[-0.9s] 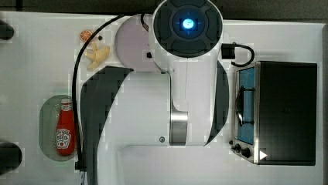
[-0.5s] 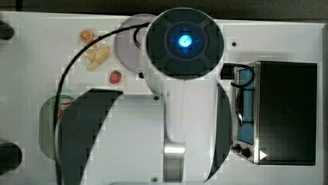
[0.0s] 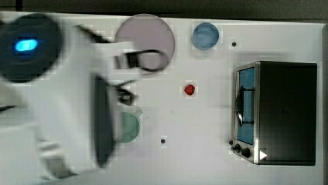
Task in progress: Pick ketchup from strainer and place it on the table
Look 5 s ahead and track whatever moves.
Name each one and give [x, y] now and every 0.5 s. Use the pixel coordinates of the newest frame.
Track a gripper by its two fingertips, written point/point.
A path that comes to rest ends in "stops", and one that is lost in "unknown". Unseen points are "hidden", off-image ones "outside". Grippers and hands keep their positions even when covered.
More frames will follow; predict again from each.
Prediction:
red ketchup bottle: hidden [66, 129] [66, 129] [66, 129] [66, 129] [66, 129] [64, 127] [51, 123] [55, 94] hidden hidden
gripper: [123, 96]/[91, 79] [52, 124]/[20, 121] [45, 132]/[17, 132] [67, 135]/[43, 134] [72, 136]/[49, 134] [74, 134]/[54, 132] [70, 132]/[55, 130] [57, 131]/[39, 129] [55, 104]/[33, 100] [131, 72]/[113, 64] [211, 84]/[195, 75]

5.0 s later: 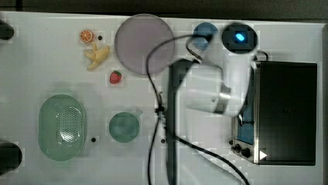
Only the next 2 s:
gripper: [213, 87]/[198, 77] [204, 110]/[189, 102] [182, 111]/[162, 104] [191, 93]/[170, 84] [209, 62]/[183, 43]

